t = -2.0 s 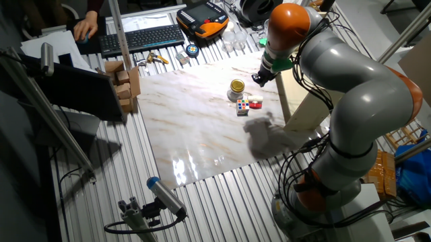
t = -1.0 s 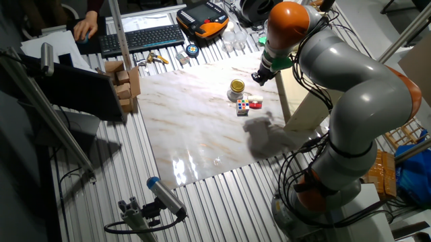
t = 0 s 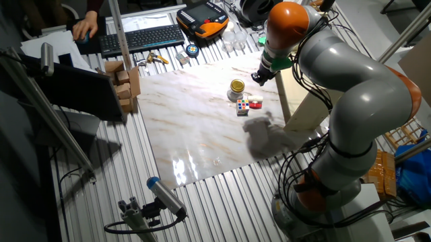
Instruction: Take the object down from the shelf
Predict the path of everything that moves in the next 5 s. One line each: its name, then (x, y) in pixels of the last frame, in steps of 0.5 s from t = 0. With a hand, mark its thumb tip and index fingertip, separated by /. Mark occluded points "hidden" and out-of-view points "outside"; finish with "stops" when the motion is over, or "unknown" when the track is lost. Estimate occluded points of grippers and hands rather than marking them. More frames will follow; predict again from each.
human hand: (90, 37)/(81, 39) (149, 17)/(147, 24) (171, 25)/(169, 31) stops

